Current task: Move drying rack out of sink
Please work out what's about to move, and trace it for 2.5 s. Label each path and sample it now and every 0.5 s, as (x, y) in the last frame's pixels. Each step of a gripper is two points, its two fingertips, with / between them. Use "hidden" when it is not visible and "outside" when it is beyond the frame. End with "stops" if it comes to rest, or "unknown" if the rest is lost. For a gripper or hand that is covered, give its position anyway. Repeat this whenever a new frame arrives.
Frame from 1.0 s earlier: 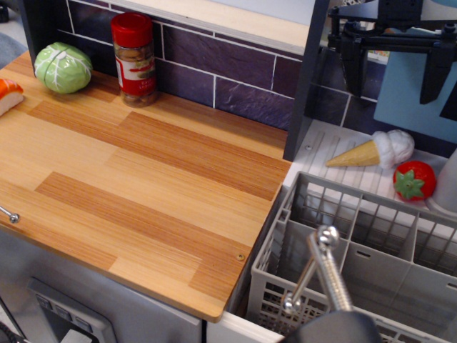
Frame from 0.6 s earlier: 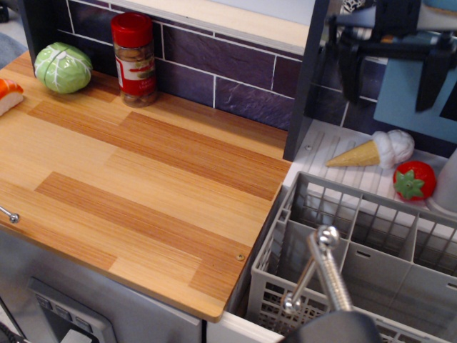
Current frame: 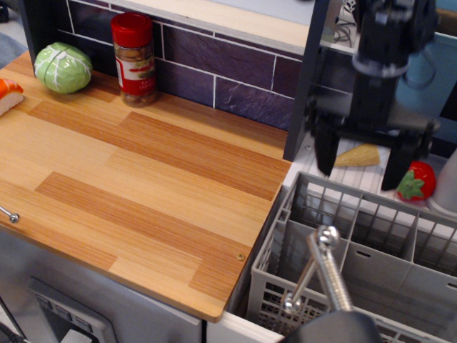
gray plastic drying rack: (366, 270) (366, 270) (366, 270) (366, 270) (361, 250) (347, 176)
black robot gripper: (326, 175)/(387, 190) (324, 213)/(383, 229) (326, 233)/(371, 246) (341, 237)/(360, 243) (340, 209)/(357, 214) (325, 102)/(347, 107)

